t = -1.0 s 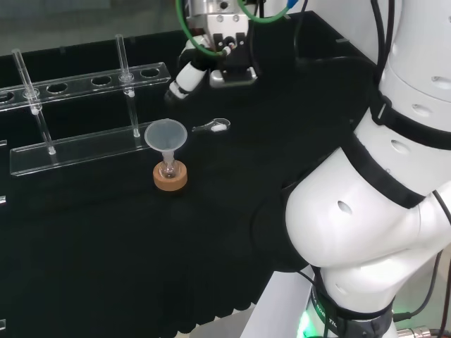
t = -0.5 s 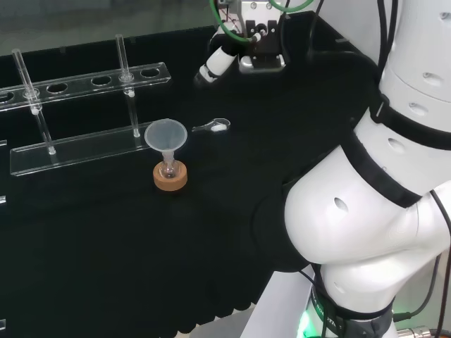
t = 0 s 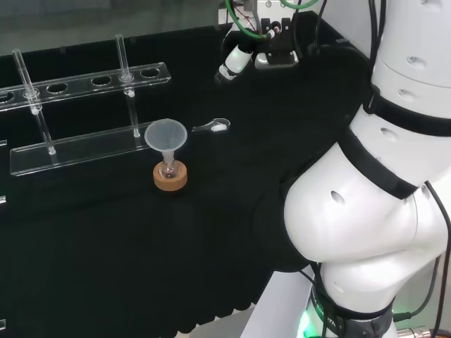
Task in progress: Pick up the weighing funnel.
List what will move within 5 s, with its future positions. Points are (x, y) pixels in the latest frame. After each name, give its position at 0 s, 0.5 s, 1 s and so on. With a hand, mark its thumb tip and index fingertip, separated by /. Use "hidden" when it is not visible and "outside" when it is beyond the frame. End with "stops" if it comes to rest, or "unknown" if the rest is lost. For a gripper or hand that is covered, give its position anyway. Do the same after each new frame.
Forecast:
white and black robot hand: (218, 80)/(223, 56) (221, 97)/(220, 75) (221, 110)/(216, 89) (220, 117)/(214, 96) (218, 123)/(213, 103) (220, 127)/(214, 107) (220, 131)/(214, 111) (218, 133)/(214, 113) (218, 134)/(215, 115) (217, 134)/(217, 118) (218, 134)/(218, 119)

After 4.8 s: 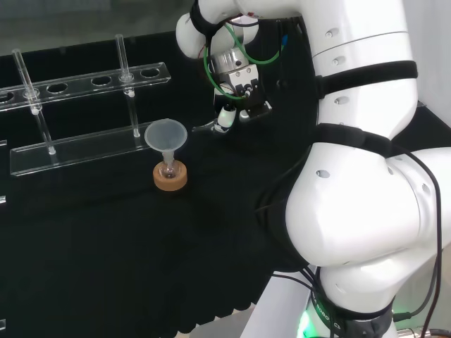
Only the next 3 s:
glass weighing funnel with white powder: (214, 126) (214, 126) (215, 126) (216, 126) (218, 120) (220, 112) (221, 100)
white and black robot hand: (217, 134)/(218, 119) (219, 134)/(219, 119) (220, 135)/(220, 120) (222, 135)/(221, 120) (224, 129)/(223, 114) (227, 120)/(225, 105) (228, 108)/(226, 94)

